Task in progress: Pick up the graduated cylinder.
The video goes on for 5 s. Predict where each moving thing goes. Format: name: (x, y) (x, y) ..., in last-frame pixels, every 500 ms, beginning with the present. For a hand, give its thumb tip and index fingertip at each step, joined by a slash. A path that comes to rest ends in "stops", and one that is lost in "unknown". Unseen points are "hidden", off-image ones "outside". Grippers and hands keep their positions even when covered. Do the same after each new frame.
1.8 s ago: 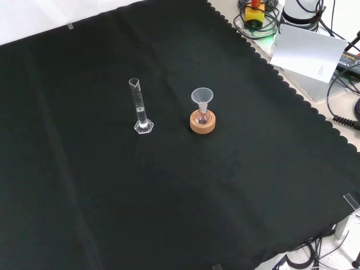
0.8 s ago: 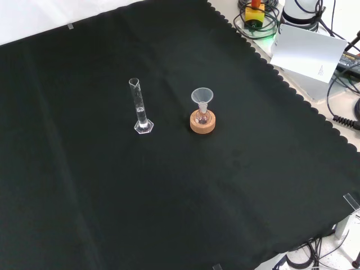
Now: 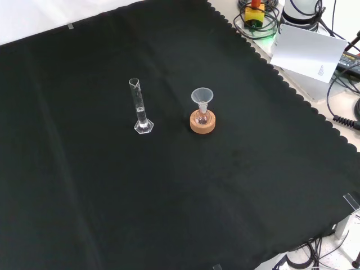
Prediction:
five-fingered robot hand: outside (161, 19)/(124, 14) (159, 46)/(123, 45) (156, 56)/(121, 56) (155, 66)/(120, 66) (156, 73)/(121, 73) (157, 81)/(123, 81) (157, 88)/(124, 88) (156, 93)/(123, 93) (154, 97)/(123, 98) (154, 102)/(123, 102)

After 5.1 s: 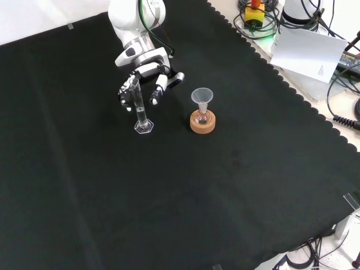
glass graduated cylinder: (140, 107) (140, 107) (140, 107) (140, 107) (140, 107) (140, 107) (141, 107) (141, 107) (142, 107) (143, 105) (143, 90)
five-fingered robot hand: (154, 102)/(123, 102) (153, 106)/(122, 105) (151, 107)/(123, 107) (151, 108)/(123, 108) (151, 108)/(123, 109) (151, 109)/(124, 110) (150, 110)/(127, 110) (149, 110)/(130, 110) (149, 111)/(134, 111) (151, 110)/(136, 110) (151, 95)/(136, 97)

